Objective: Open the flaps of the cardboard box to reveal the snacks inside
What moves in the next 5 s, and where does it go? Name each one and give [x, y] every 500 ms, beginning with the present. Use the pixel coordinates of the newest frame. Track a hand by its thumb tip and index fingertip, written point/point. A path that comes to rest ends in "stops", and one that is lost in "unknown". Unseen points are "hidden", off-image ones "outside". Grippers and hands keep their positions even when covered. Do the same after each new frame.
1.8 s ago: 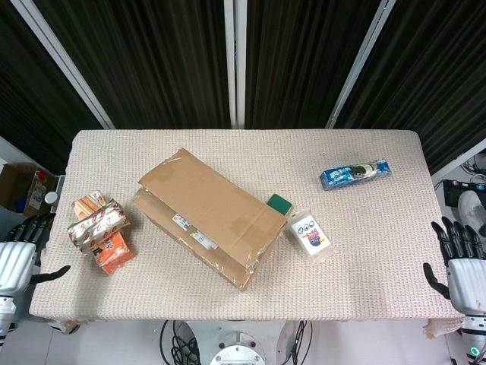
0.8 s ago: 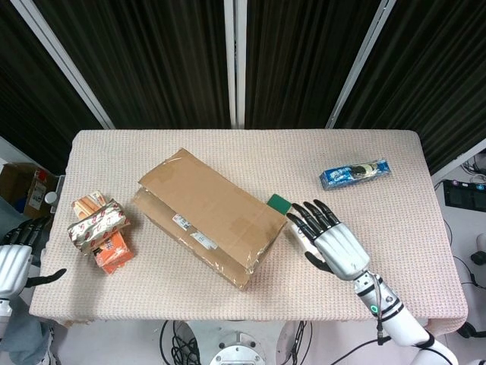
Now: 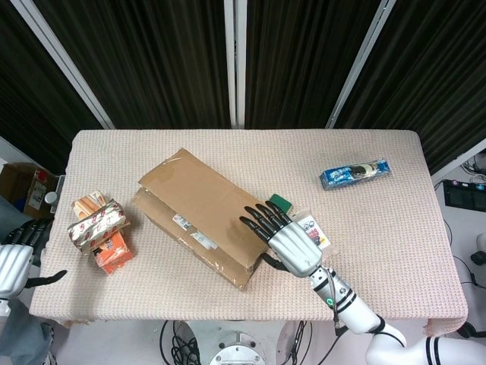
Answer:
left robot hand: [66, 271]/[52, 218] [69, 272]/[57, 219] [70, 272]/[59, 219] [71, 271]/[62, 217] [84, 244]/[84, 199] [147, 218]/[161, 178] [208, 214]/[228, 172] [230, 216]/[235, 184] [235, 216]/[230, 192] [235, 218]/[230, 194] [230, 219]/[224, 196]
right robot hand: [263, 255]/[240, 217] [260, 253]/[233, 208] [275, 230]/[254, 183] [307, 194]/[304, 151] [347, 189]/[354, 144] [382, 196]/[399, 150] [399, 200]/[421, 154] [402, 200]/[426, 154] stops

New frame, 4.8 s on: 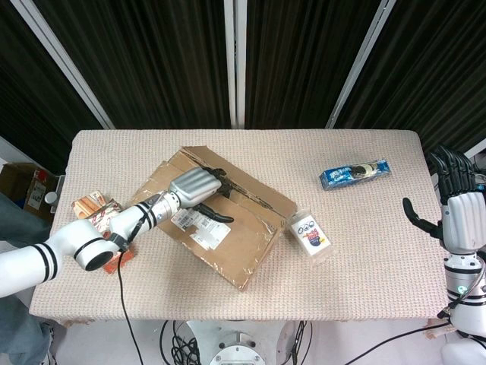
brown cardboard box: [213, 217] [208, 218] [207, 218] [204, 221] [201, 226] [205, 221] stops
left robot hand: [233, 220]/[228, 196] [226, 217]/[218, 196] [205, 210]/[191, 188] [167, 209]/[150, 193] [129, 213]/[113, 204] [130, 210]/[125, 192] [170, 232]/[180, 175] [187, 228]/[212, 174] [191, 230]/[220, 179] [190, 225]/[220, 179] [183, 205]/[207, 160]
right robot hand: [406, 198]/[431, 154] [402, 198]/[425, 152] [387, 199]/[406, 152] [369, 202]/[383, 155] [360, 205]/[371, 159] [369, 207]/[383, 160] [389, 205]/[409, 158] [397, 206]/[419, 158] stops

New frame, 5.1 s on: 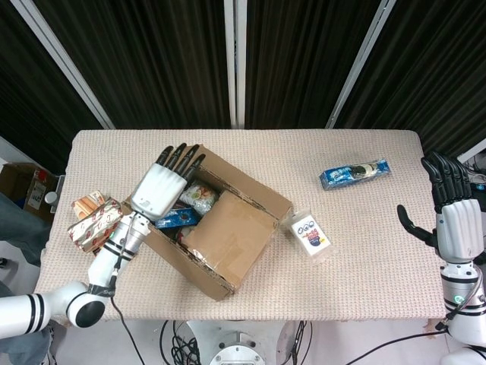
brown cardboard box: [205, 221] [200, 214] [202, 220] [202, 221] [202, 221] [202, 221] [204, 223] [206, 224] [206, 224] [206, 224] [212, 229]
left robot hand: [181, 200]/[204, 155] [137, 161]/[151, 115] [111, 149]/[110, 103] [84, 179]/[60, 121] [43, 229]/[28, 170] [47, 247]/[33, 189] [53, 248]/[39, 190] [57, 247]/[44, 189] [66, 247]/[54, 188] [77, 248]/[69, 188] [83, 250]/[74, 190]
right robot hand: [399, 205]/[422, 158] [397, 207]/[420, 160] [380, 210]/[395, 163] [327, 217]/[319, 175] [262, 219]/[234, 193] [222, 228]/[197, 206] [220, 231]/[200, 214] [224, 230]/[205, 215] [241, 235]/[222, 223] [265, 246]/[247, 238] [307, 270]/[286, 267]

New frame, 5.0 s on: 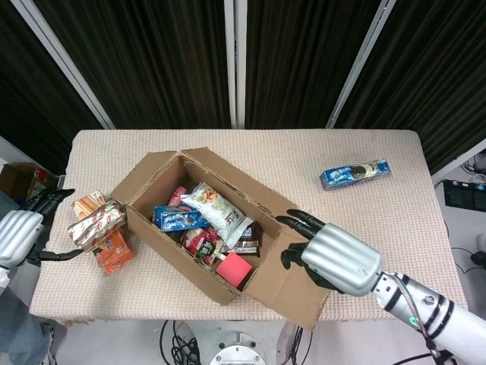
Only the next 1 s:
left robot hand: [83, 250]/[74, 190] [81, 255]/[72, 195] [73, 265]/[64, 208]
right robot hand: [307, 270]/[286, 267] [361, 259]/[328, 224] [435, 268]/[437, 230]

